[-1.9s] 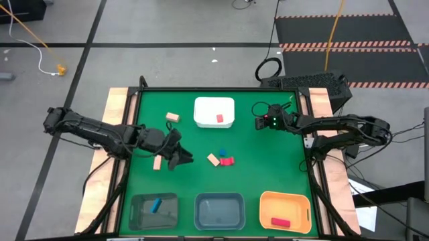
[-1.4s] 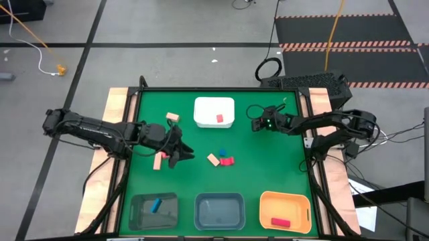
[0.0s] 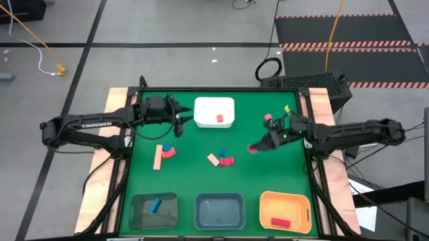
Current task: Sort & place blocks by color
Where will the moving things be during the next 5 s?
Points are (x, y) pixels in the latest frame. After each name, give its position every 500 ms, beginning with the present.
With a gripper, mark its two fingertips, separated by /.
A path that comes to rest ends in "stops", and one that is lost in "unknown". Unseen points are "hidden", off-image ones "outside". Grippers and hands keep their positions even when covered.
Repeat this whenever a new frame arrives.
short red cylinder: (253, 149) (280, 197) (293, 208) (293, 212) (288, 211) (278, 208) (275, 206) stops
robot's left gripper: (191, 109)/(194, 116) (187, 100)/(190, 107) (186, 99)/(189, 105) (186, 99)/(189, 105) (186, 99)/(189, 105) (185, 101)/(188, 107) (177, 104)/(180, 111) (173, 113)/(173, 120) (173, 113)/(173, 120) (172, 114)/(172, 121) (171, 118)/(173, 122)
robot's right gripper: (250, 148)/(250, 149) (276, 199)/(278, 200) (297, 216)/(301, 216) (289, 216)/(293, 215) (283, 215)/(289, 214) (282, 215)/(290, 214) (281, 218)/(286, 221) (267, 200)/(270, 205) (259, 190)/(261, 194) (255, 183)/(256, 187) (252, 177)/(252, 180)

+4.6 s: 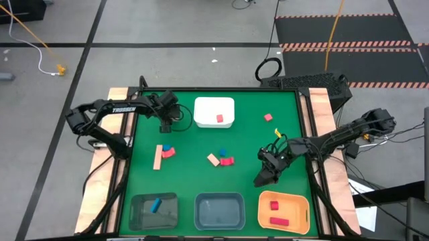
short wooden block: hidden hidden hidden (203, 131) (208, 163) (206, 188) (205, 199) (210, 203) (216, 207) stops
robot's left gripper: (172, 115)/(172, 121) (172, 118)/(173, 123) (185, 116)/(188, 120) (204, 122)/(205, 126) (210, 157)/(210, 161) (205, 192)/(204, 197) (202, 199)/(201, 204) (208, 196)/(206, 203) (214, 172)/(214, 178) (211, 146)/(213, 151) (201, 135)/(203, 139)
robot's right gripper: (254, 181)/(255, 186) (252, 176)/(252, 179) (250, 167)/(249, 170) (244, 139)/(242, 139) (243, 130)/(241, 127) (243, 136)/(240, 133) stops

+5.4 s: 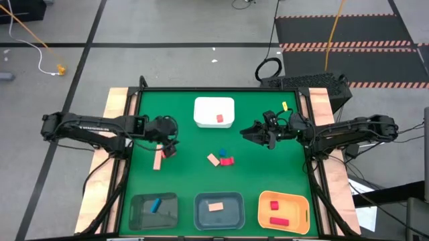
pink arch block: (168, 153) hidden (168, 153) (168, 153) hidden hidden (200, 131) (206, 120) (211, 119) (214, 118) (215, 119)
robot's left gripper: (175, 134)/(179, 142) (170, 138)/(174, 147) (173, 144)/(177, 154) (170, 147)/(174, 156) (173, 150)/(174, 156) (179, 145)/(180, 150) (203, 127)/(205, 132) (209, 114)/(211, 118) (214, 112)/(217, 116) (217, 110)/(219, 114) (218, 112)/(220, 115)
robot's right gripper: (243, 136)/(240, 132) (243, 136)/(240, 132) (243, 136)/(240, 132) (243, 136)/(240, 132) (243, 136)/(240, 132) (243, 136)/(240, 132) (243, 135)/(240, 131) (245, 130)/(242, 127) (246, 129)/(242, 126) (239, 124)/(239, 120) (225, 127)/(226, 119)

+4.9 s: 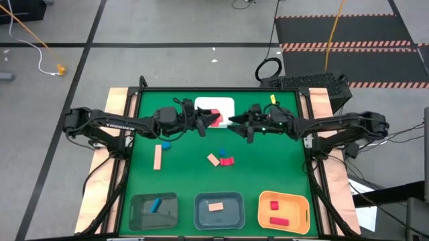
pink arch block: (214, 118) (216, 120) (217, 121) (217, 116) (227, 106) (223, 110) (212, 110) (206, 110) stops
robot's left gripper: (218, 111)/(220, 114) (219, 117)/(220, 120) (219, 117)/(220, 120) (217, 111)/(220, 116) (215, 105)/(220, 112) (216, 107)/(220, 113) (221, 122)/(221, 128) (204, 144)/(211, 149) (157, 159)/(172, 162) (151, 159)/(166, 159) (152, 161)/(167, 160)
robot's right gripper: (228, 126)/(229, 119) (215, 129)/(216, 120) (211, 129)/(211, 124) (213, 121)/(213, 118) (223, 109)/(225, 107) (219, 114)/(221, 112) (217, 115)/(220, 110) (225, 114)/(229, 107) (234, 123)/(237, 116) stops

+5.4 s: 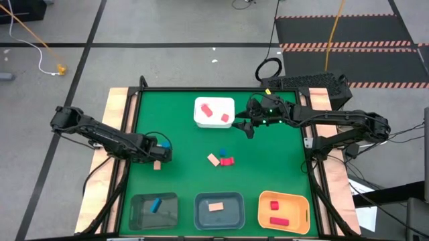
small blue block: (166, 145) (171, 145) hidden hidden hidden (176, 143) (176, 143) hidden hidden hidden hidden
long wooden plank: (158, 157) (163, 158) (197, 153) (209, 158) (210, 165) (211, 168) (212, 169) (219, 183) (226, 196) (225, 202) (227, 210)
robot's left gripper: (152, 161)/(164, 160) (161, 161)/(166, 161) (196, 155)/(198, 157) (209, 163)/(208, 166) (211, 168)/(209, 171) (211, 170)/(209, 173) (213, 169)/(210, 173) (217, 159)/(210, 166) (209, 162)/(212, 169) (209, 157)/(213, 163) (208, 162)/(212, 169)
robot's right gripper: (232, 124)/(235, 116) (232, 123)/(236, 116) (230, 130)/(232, 121) (221, 147)/(216, 135) (219, 168)/(212, 155) (220, 169)/(215, 160) (220, 166)/(217, 163) (222, 172)/(221, 171) (228, 193)/(227, 192) (225, 196)/(224, 194) (221, 201)/(219, 195)

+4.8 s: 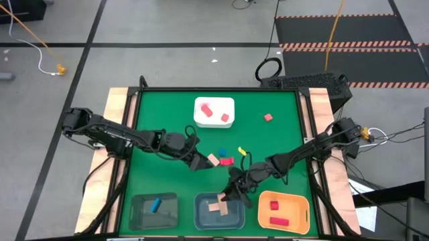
long wooden plank: (223, 204) (229, 212) stops
red arch block: (227, 161) (227, 161) (227, 161) (227, 161) (227, 160) (227, 160) (232, 162) (252, 183) (273, 209) (278, 212) (283, 215)
robot's left gripper: (208, 160)/(212, 167) (206, 168)/(210, 176) (206, 169)/(209, 179) (208, 162)/(212, 171) (208, 158)/(213, 167) (208, 158)/(213, 167) (208, 157)/(213, 167) (207, 153)/(213, 163) (196, 149)/(204, 160) (186, 139)/(196, 149) (166, 136)/(179, 144)
robot's right gripper: (221, 199)/(220, 196) (224, 188)/(222, 182) (229, 169)/(228, 161) (229, 162)/(229, 155) (229, 163)/(230, 156) (229, 162)/(229, 156) (232, 164)/(232, 160) (252, 181)/(252, 178) (287, 213)/(288, 209) (293, 214)/(296, 208) (290, 215)/(293, 207)

